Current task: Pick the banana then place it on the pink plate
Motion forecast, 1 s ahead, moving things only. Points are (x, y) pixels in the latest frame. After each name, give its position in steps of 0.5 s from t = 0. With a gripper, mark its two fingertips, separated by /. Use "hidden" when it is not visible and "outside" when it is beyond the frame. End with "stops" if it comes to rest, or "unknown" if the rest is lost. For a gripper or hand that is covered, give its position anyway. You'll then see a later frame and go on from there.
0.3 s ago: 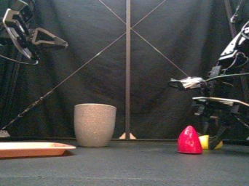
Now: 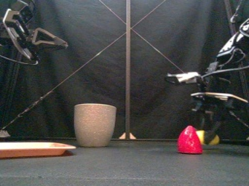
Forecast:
yellow banana: (206, 137) (143, 71) (77, 87)
right gripper: (206, 144)/(202, 138) (135, 63)/(142, 64) (62, 75)/(71, 77)

